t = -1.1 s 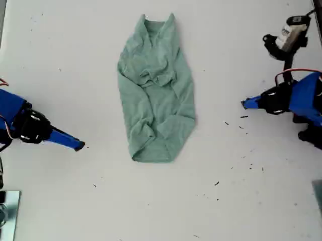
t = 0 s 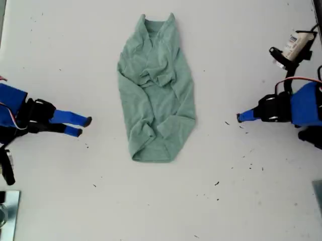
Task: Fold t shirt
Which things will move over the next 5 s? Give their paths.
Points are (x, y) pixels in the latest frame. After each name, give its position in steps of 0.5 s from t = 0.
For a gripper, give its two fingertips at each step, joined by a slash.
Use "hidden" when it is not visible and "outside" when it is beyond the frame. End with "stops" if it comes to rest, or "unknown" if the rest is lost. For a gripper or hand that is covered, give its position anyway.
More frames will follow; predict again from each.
green t-shirt: (156, 94) (156, 94) (156, 94) (156, 94) (156, 94) (156, 94) (157, 93) (158, 94) (155, 116) (148, 92) (142, 71)
robot's left gripper: (77, 134)/(87, 131) (74, 138)/(83, 134) (72, 139)/(73, 139) (78, 152)/(78, 152) (108, 146)/(118, 151) (116, 138)/(136, 146) (126, 137)/(144, 142) (133, 142)/(133, 142) (137, 177)/(137, 177) (140, 127)/(140, 127) (129, 77)/(147, 77)
robot's right gripper: (242, 116)/(241, 115) (243, 119)/(241, 119) (234, 121)/(232, 121) (212, 123)/(210, 124) (195, 124)/(187, 128) (193, 128)/(170, 137) (186, 128)/(167, 134) (184, 133)/(183, 133) (180, 156)/(179, 157) (161, 100)/(160, 100) (153, 55)/(133, 57)

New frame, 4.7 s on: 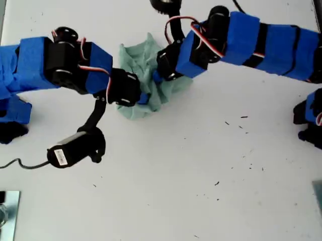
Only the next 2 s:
green t-shirt: (148, 78) (136, 65) (135, 72) (134, 79) (134, 79)
robot's left gripper: (141, 103)/(142, 104) (93, 47)/(109, 39) (88, 61)/(103, 57) (81, 102)/(90, 101) (81, 124)/(81, 124)
robot's right gripper: (158, 73)/(154, 74) (162, 29)/(146, 27) (203, 46)/(178, 42) (234, 94)/(220, 93) (249, 118)/(245, 118)

